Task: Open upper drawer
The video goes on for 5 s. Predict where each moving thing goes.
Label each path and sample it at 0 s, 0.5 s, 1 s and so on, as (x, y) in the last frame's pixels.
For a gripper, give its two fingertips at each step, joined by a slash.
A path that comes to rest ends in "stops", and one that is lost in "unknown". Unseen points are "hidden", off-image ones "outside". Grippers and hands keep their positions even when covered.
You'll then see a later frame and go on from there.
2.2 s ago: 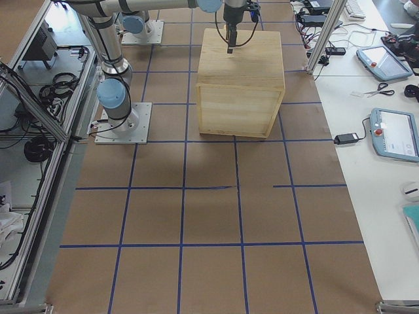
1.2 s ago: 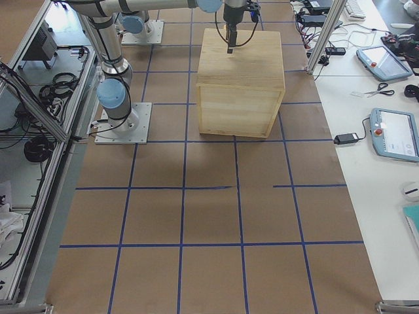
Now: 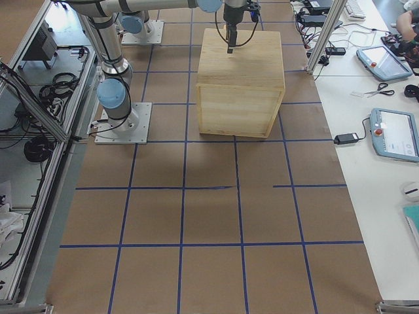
robot's left gripper: outside/(228, 4) (231, 19)/(234, 23) (232, 33)/(235, 36) (231, 37)/(234, 40) (231, 39)/(234, 42) (232, 42)/(234, 45) (232, 43)/(235, 46) (233, 42)/(234, 45) (233, 41)/(234, 45) (234, 38)/(234, 43) (235, 34)/(235, 39)

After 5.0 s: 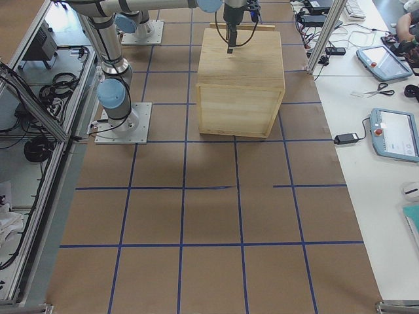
wooden upper drawer: (242, 43) (242, 39) (242, 36) (242, 33) (242, 30) (242, 27) stops
robot's left gripper: (235, 34)/(235, 39) (236, 29)/(236, 34) (235, 27)/(236, 31) (235, 24)/(236, 28) (235, 21)/(236, 26) (234, 18)/(235, 24) (233, 15)/(234, 22) (232, 11)/(233, 17) outside outside outside

